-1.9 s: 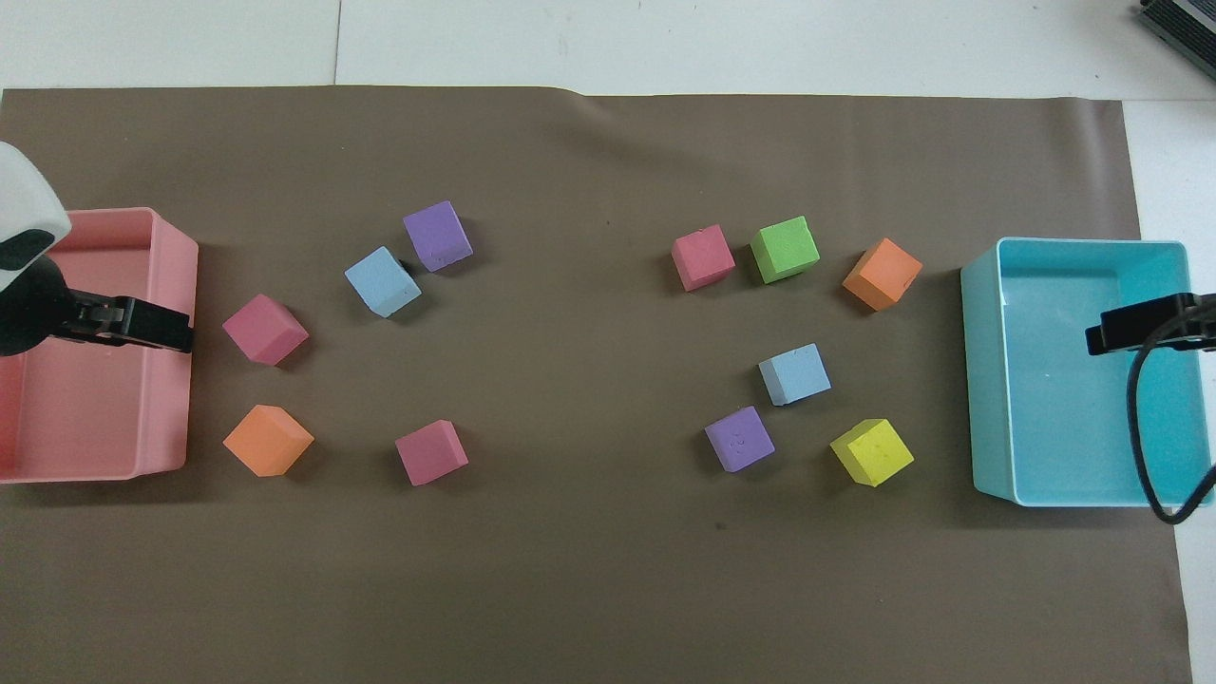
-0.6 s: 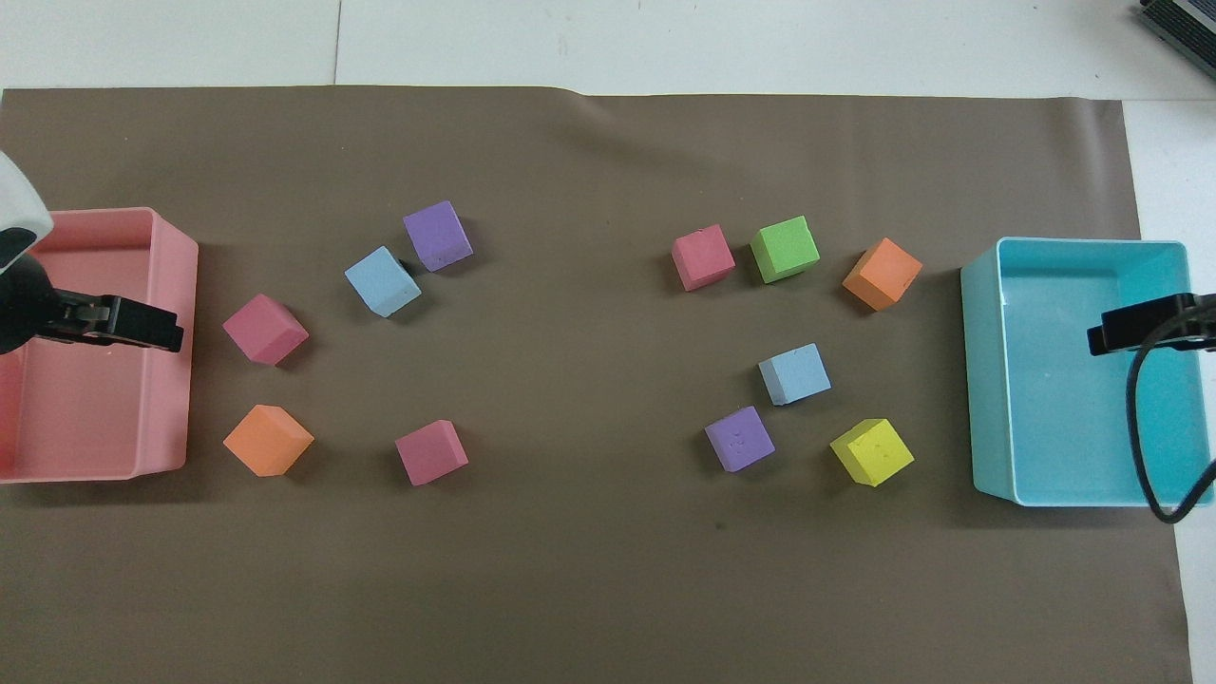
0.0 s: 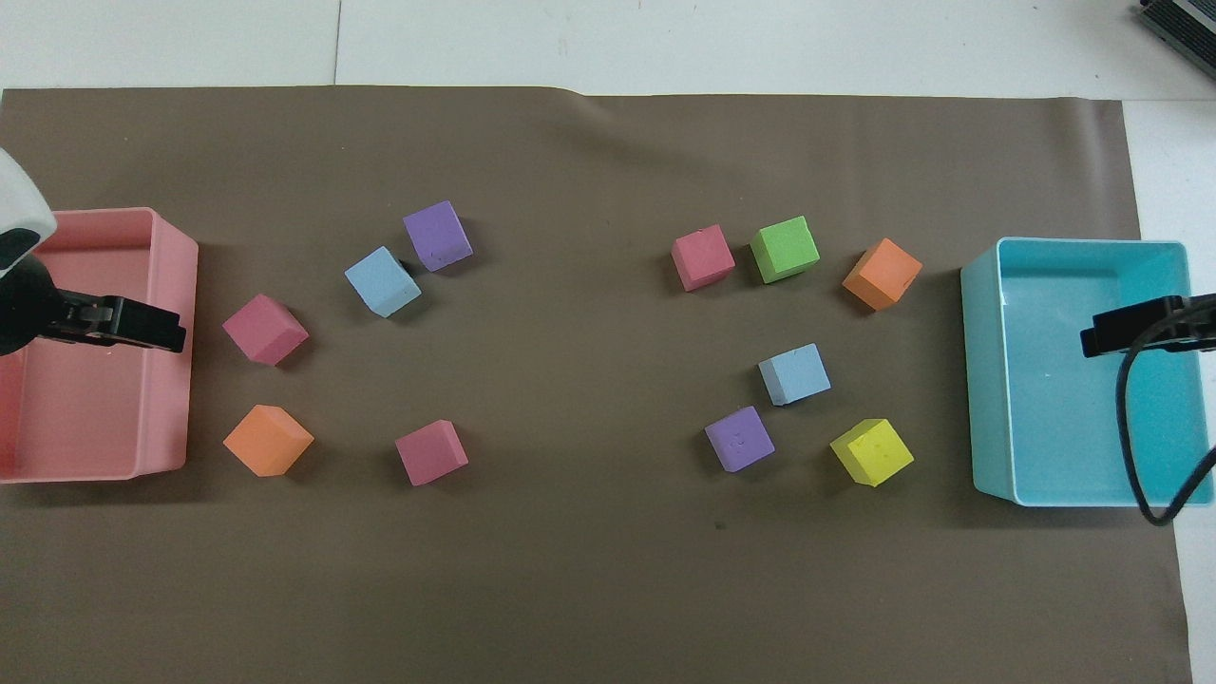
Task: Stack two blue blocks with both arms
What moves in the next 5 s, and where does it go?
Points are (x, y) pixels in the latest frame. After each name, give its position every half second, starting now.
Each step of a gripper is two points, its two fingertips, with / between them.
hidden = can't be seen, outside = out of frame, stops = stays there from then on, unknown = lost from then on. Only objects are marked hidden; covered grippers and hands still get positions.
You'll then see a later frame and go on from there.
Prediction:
robot's right gripper: (1202, 336)/(1093, 342) (1202, 337)/(1093, 343) (1213, 338)/(1104, 342) (1164, 335)/(1061, 341) (976, 330)/(892, 349) (884, 330)/(813, 357) (856, 343)/(795, 375) (843, 349)/(784, 378) (826, 356)/(769, 385) (826, 363)/(769, 391) (813, 372)/(778, 389)

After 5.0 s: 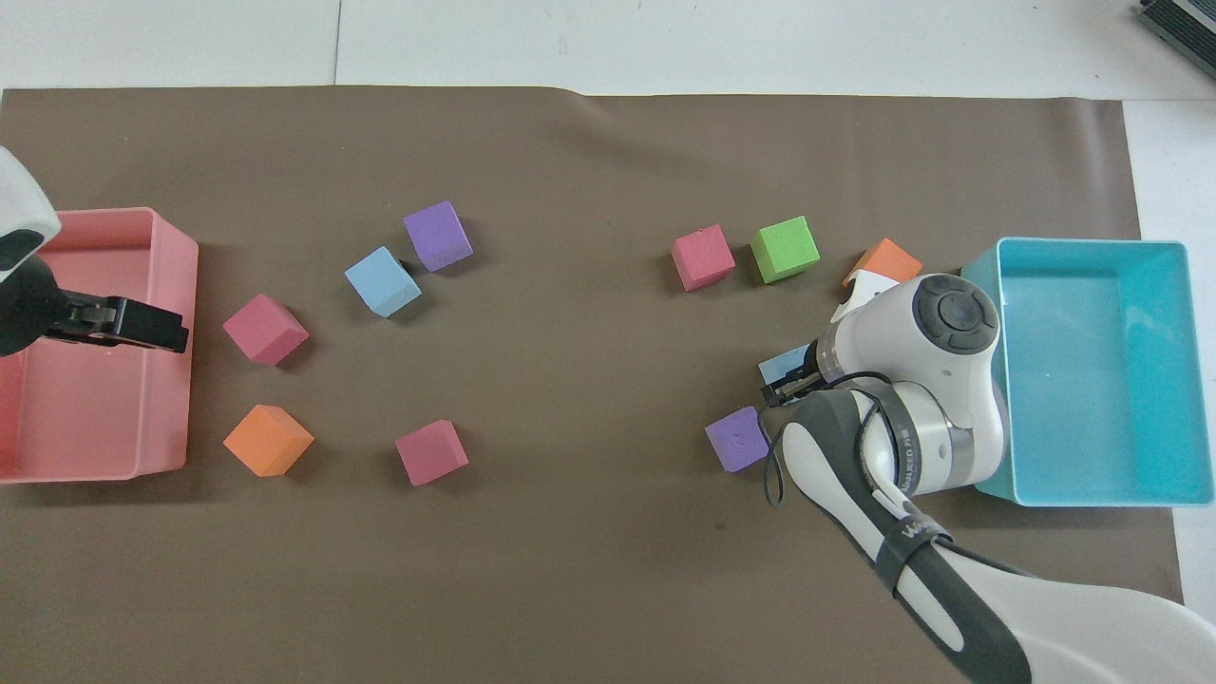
light blue block: (794, 374) (794, 361) (761, 338) (672, 352) (621, 359) hidden hidden hidden hidden (595, 371) (595, 371)
robot's left gripper: (168, 335)/(64, 327) (168, 335)/(64, 327) (168, 335)/(65, 327) (168, 335)/(65, 327) (168, 335)/(65, 327) (168, 332)/(64, 324) (167, 332)/(63, 324) (168, 309)/(65, 301) (207, 253)/(112, 258) (314, 216)/(234, 234) (351, 201)/(281, 226)
robot's right gripper: (813, 372)/(778, 389) (817, 358)/(781, 372) (788, 343)/(747, 351) (702, 360)/(660, 364) (630, 358)/(590, 361) (615, 359)/(575, 363) (609, 370)/(570, 374) (612, 374)/(573, 378) (614, 376)/(574, 380) (625, 368)/(558, 374) (642, 346)/(568, 349)

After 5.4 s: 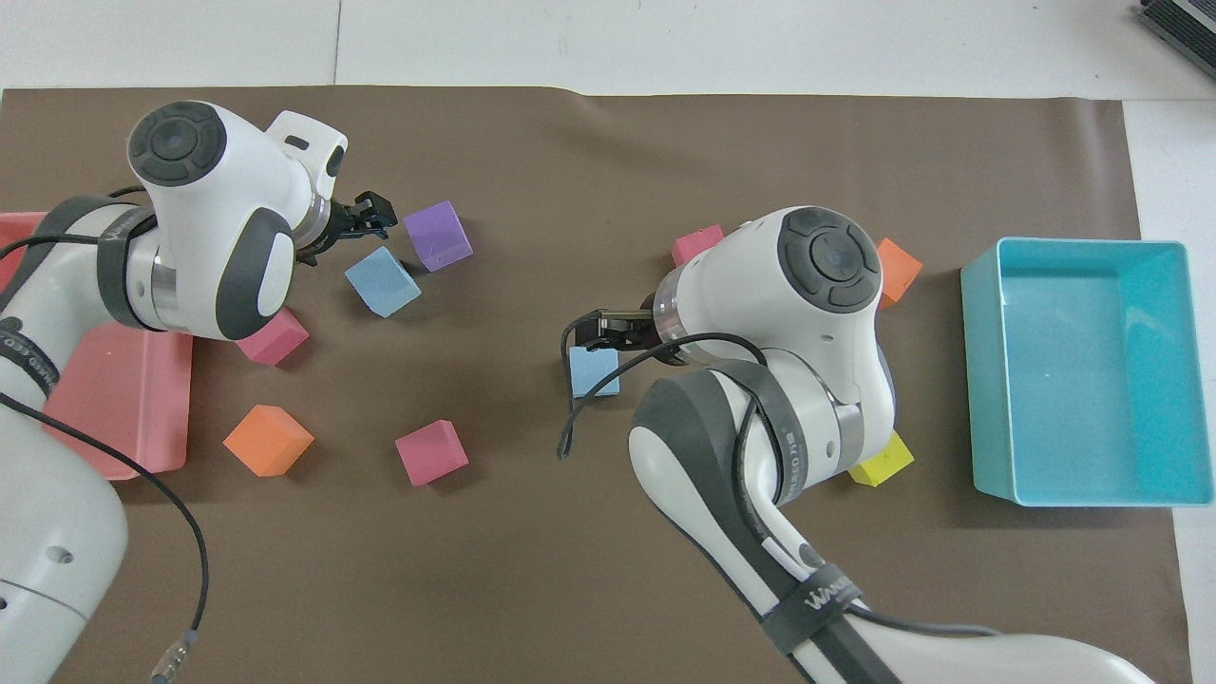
light blue block: (382, 281) (382, 281) (379, 284) (361, 278) (351, 270) (419, 291) (510, 329) (563, 356) (587, 363) (594, 366) (596, 368)
robot's left gripper: (375, 227)/(309, 252) (400, 262)/(336, 285) (392, 272)/(351, 286) (380, 262)/(338, 277) (348, 244)/(303, 258) (438, 274)/(390, 280) (541, 323)/(495, 326) (593, 351)/(548, 352) (606, 353)/(562, 354) (616, 358)/(572, 358) (615, 359)/(571, 359)
robot's right gripper: (669, 345)/(594, 341) (680, 358)/(630, 356) (647, 367)/(646, 367) (648, 352)/(648, 352) (644, 362)/(643, 362) stops

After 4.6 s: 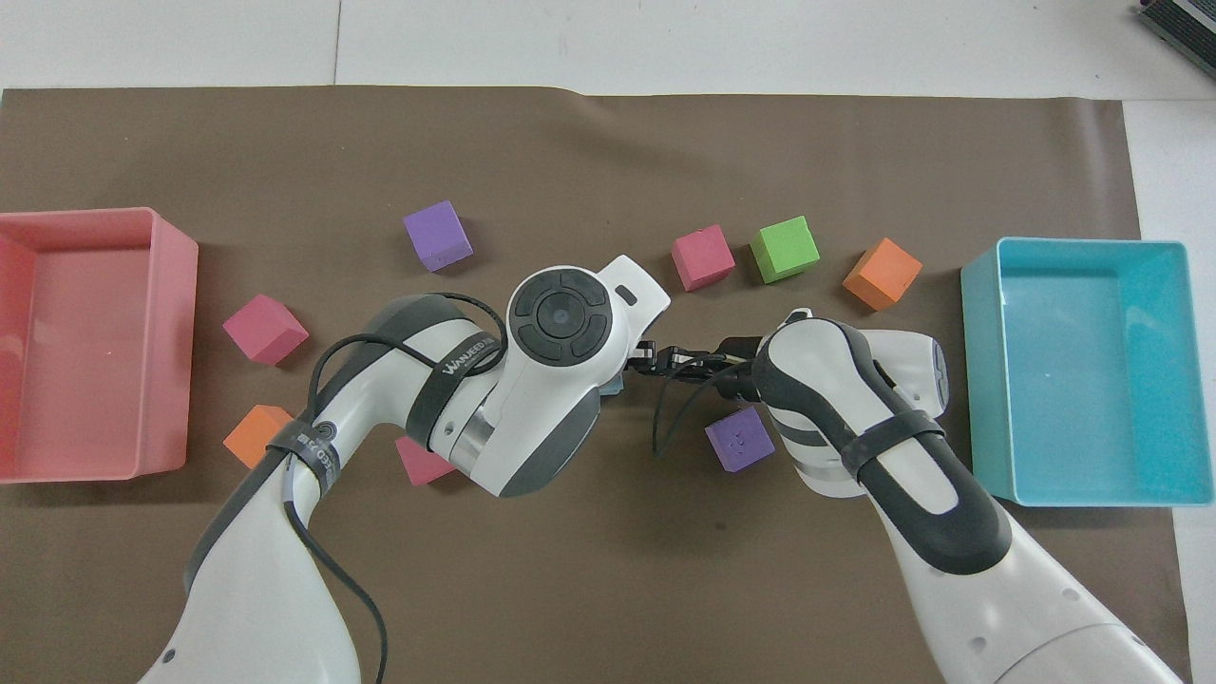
robot's left gripper: (616, 358)/(571, 358) (615, 359)/(570, 360) (615, 360)/(570, 360) (617, 360)/(569, 360) (624, 359)/(562, 359) (630, 356)/(558, 356) (624, 348)/(546, 350) (507, 327)/(424, 332) (288, 322)/(192, 315) (252, 345)/(153, 335) (198, 289)/(89, 282)
robot's right gripper: (643, 365)/(642, 365) (643, 365)/(642, 365) (643, 365)/(642, 365) (643, 365)/(642, 365) (643, 365)/(642, 365) (643, 365)/(642, 365) (647, 361)/(647, 361) (662, 356)/(653, 356) (723, 343)/(675, 346) (793, 346)/(729, 353) (883, 365)/(811, 358)

